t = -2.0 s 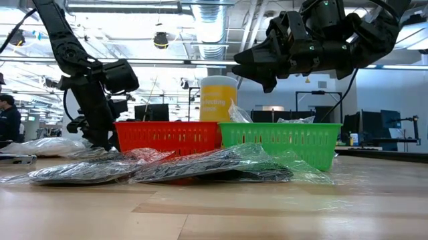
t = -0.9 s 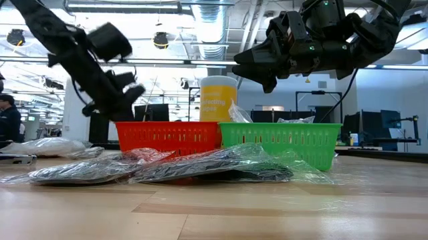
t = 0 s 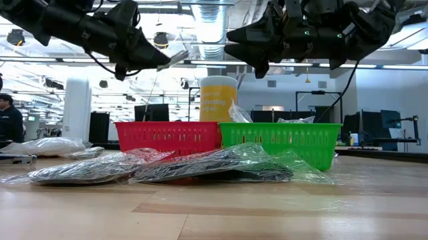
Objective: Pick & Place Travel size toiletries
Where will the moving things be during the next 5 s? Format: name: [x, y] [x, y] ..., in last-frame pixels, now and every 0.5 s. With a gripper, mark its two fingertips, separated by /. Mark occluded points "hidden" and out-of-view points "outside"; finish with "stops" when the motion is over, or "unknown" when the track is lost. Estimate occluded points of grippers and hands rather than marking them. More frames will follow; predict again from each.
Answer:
small plastic-wrapped toiletry packet: [173, 61] [197, 51] [216, 46] [225, 47] [226, 48] [233, 51] [263, 60] [285, 84] hidden hidden hidden
robot's left gripper: [171, 63]/[171, 62] [195, 54]/[195, 53] [215, 48]/[216, 46] [225, 52]/[226, 50] [226, 49]/[227, 47] [223, 53]/[225, 46] [200, 39]/[202, 30] stops
robot's right gripper: [225, 37]/[223, 48] [224, 33]/[221, 44] [224, 33]/[221, 45] [221, 30]/[219, 39] [221, 34]/[220, 38] [224, 42]/[223, 45] [253, 47]/[252, 51] [275, 75]/[273, 79] [280, 105]/[278, 108] [272, 104]/[270, 112] [274, 99]/[272, 106]

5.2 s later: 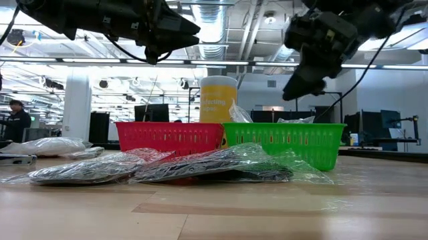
robot's right gripper: [284, 95]/[283, 100] [309, 106]/[314, 108] [318, 117]/[325, 118] [326, 134]/[333, 135] [330, 149]/[338, 150] [326, 149]/[336, 150] [321, 150]/[336, 152] [325, 161]/[338, 162] [334, 162]/[337, 162] [335, 162]/[338, 162] [335, 159]/[338, 159]

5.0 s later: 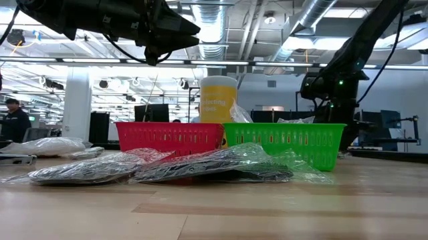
clear packet with white toiletries: [334, 155] [328, 137] [323, 119] [318, 97] [316, 71] [309, 72] [297, 85] [294, 86] hidden hidden hidden
robot's right gripper: [335, 159]/[338, 159] [328, 143]/[331, 143] [318, 123]/[320, 124] [312, 103]/[314, 104] [305, 62]/[306, 65] [304, 78]/[304, 81] [286, 92]/[286, 94] [286, 91]/[286, 96] [290, 90]/[288, 94] [305, 73]/[301, 78] [343, 51]/[335, 57]

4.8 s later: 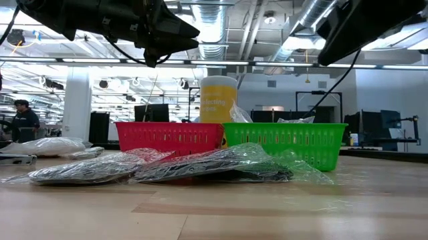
robot's right gripper: [327, 60]/[320, 66] [391, 40]/[377, 49] outside outside/[419, 26] outside/[414, 49] outside/[413, 74] outside/[406, 130] outside/[407, 150] outside/[421, 152] outside/[423, 140] outside/[417, 131]

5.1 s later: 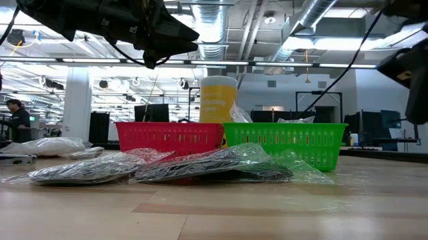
dark gray bottle: hidden hidden [416, 153] [421, 155] [421, 155] [421, 155] [421, 155] [423, 155] [425, 155] [425, 151] [414, 126]
robot's right gripper: outside/[415, 125] [388, 98]/[376, 101] [345, 78]/[345, 78] [394, 108]/[391, 108] [426, 109]/[402, 112] outside/[401, 116] outside/[408, 129] outside/[425, 173] outside outside outside/[407, 148]

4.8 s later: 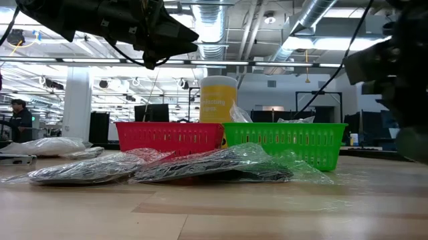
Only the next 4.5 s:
dark gray bottle: [424, 145] [398, 99] [351, 75] [290, 66] [228, 57] [215, 62] [203, 64] [198, 84] [199, 104] [202, 120]
robot's left gripper: [198, 48]/[199, 39] [197, 48]/[199, 39] [198, 48]/[199, 39] [198, 48]/[199, 39] [198, 48]/[199, 39] [194, 48]/[196, 40] [169, 57]/[172, 52] [163, 54]/[165, 49] stops
robot's right gripper: outside/[420, 161] [402, 121]/[375, 117] [328, 67]/[312, 68] [262, 58]/[255, 59] [213, 57]/[212, 61] [201, 60]/[201, 66] [190, 59]/[191, 66] [189, 75]/[192, 80] [183, 104]/[187, 107] [187, 112]/[190, 115]

